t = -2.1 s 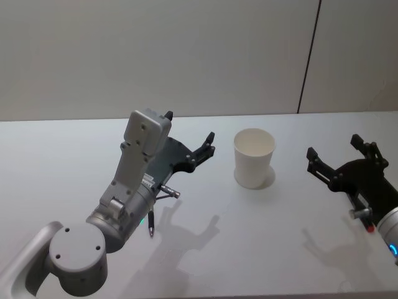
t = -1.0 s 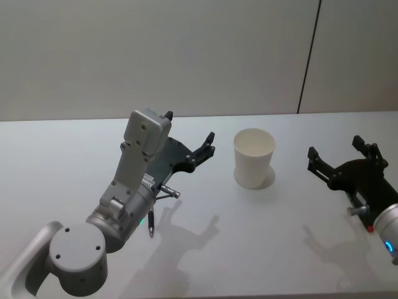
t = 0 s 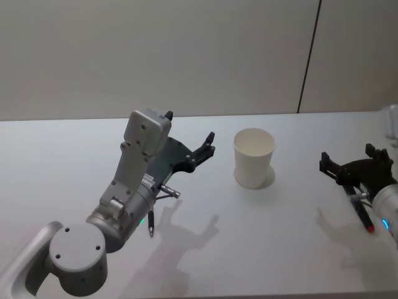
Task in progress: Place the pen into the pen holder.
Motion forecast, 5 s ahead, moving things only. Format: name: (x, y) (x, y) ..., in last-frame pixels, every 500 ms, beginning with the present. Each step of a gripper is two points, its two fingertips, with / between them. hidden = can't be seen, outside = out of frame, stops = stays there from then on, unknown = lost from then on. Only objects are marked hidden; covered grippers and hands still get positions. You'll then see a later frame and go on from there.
black marker with red ends: (356, 202) (356, 202) (356, 202) (356, 202) (356, 202) (356, 202) (356, 202) (356, 202) (355, 198) (353, 186) (346, 161)
robot's right gripper: (324, 157)/(366, 148) (333, 163)/(373, 156) (339, 164)/(378, 157) (337, 169)/(374, 162) (333, 175)/(369, 169) (329, 179)/(365, 173) (333, 180)/(358, 177) (341, 182)/(349, 181) (341, 182)/(348, 181) (340, 163)/(346, 162) (335, 135)/(342, 134)

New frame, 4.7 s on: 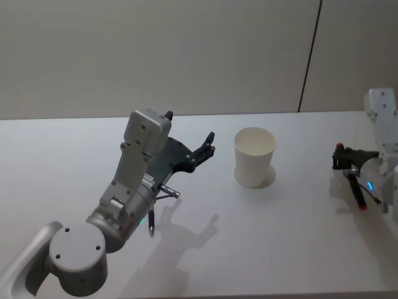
black marker with red ends: (351, 177) (343, 150) (325, 124) (300, 105) (284, 101) (271, 104) (262, 117) (253, 131) (246, 142) (245, 144) (247, 145)
robot's right gripper: (338, 152)/(345, 151) (331, 123)/(338, 122) (315, 95)/(322, 93) (288, 73)/(296, 71) (272, 68)/(280, 67) (262, 73)/(269, 72) (255, 80)/(262, 79) (252, 85)/(259, 83) (243, 87)/(259, 83) (235, 91)/(268, 83) (234, 92)/(270, 83)

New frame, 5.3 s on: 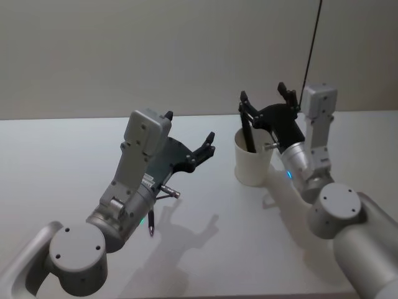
robot's left gripper: (169, 116)/(209, 136) (169, 116)/(209, 136) (169, 116)/(209, 136) (169, 116)/(209, 136) (169, 116)/(209, 136) (169, 117)/(208, 137) (164, 130)/(203, 148) (155, 152)/(194, 165) (150, 179)/(187, 189) (142, 201)/(179, 209) (136, 207)/(172, 215)
robot's right gripper: (242, 95)/(278, 86) (267, 102)/(304, 93) (299, 122)/(337, 112) (323, 144)/(362, 133) (340, 158)/(380, 145) (347, 163)/(388, 149) (349, 164)/(390, 151) stops

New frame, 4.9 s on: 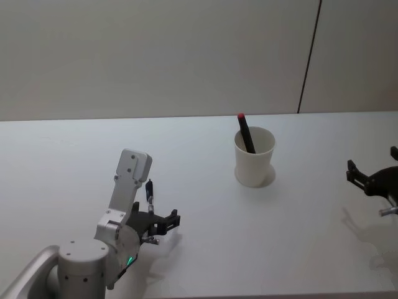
black and silver ballpoint pen: (150, 208) (150, 208) (150, 208) (150, 208) (150, 208) (155, 207) (157, 198) (159, 176) (173, 155) (201, 147) (233, 146)
robot's left gripper: (136, 207)/(173, 215) (134, 207)/(170, 215) (134, 206)/(169, 213) (136, 208)/(168, 215) (143, 214)/(158, 217) (147, 218)/(152, 219) (147, 210)/(152, 211) (149, 189)/(154, 190) (162, 166)/(167, 168) (187, 157)/(192, 160) (220, 155)/(224, 159)

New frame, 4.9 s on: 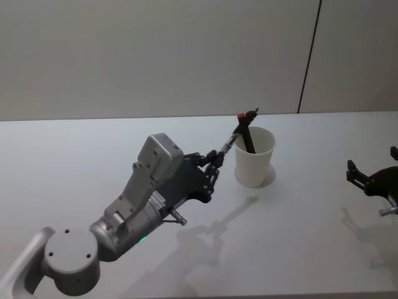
black and silver ballpoint pen: (228, 146) (256, 149) (277, 151) (286, 153) (293, 154) stops
robot's left gripper: (215, 155)/(220, 159) (240, 158)/(244, 162) (257, 161)/(261, 166) (268, 163)/(272, 168) (272, 163)/(275, 168) stops
robot's right gripper: (350, 165)/(391, 151) (350, 165)/(391, 151) (350, 165)/(391, 151) (350, 165)/(391, 151) (349, 163)/(390, 150) (347, 161)/(388, 148) (341, 167)/(377, 155) (329, 172)/(359, 161) (317, 169)/(343, 161) (308, 160)/(331, 159) (303, 150)/(322, 156)

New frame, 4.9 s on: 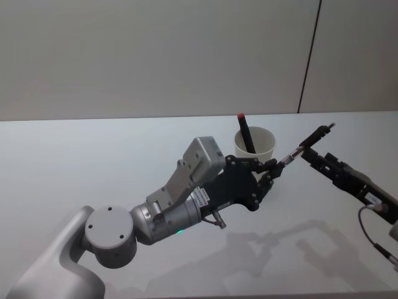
black and silver ballpoint pen: (295, 153) (295, 153) (295, 153) (295, 153) (296, 152) (298, 149) (301, 139) (299, 123) (293, 104) (282, 97) (273, 98)
robot's left gripper: (273, 164)/(277, 169) (273, 164)/(277, 169) (273, 164)/(277, 169) (273, 164)/(277, 169) (273, 163)/(277, 169) (270, 155)/(285, 176) (264, 148)/(290, 184) stops
robot's right gripper: (304, 152)/(324, 157) (299, 143)/(314, 153) (296, 138)/(308, 148) (301, 135)/(306, 140) (306, 135)/(307, 137) (307, 132)/(309, 134) (309, 122)/(312, 124) (307, 104)/(310, 104) (294, 86)/(298, 84) (280, 83)/(284, 81) (271, 83)/(275, 81)

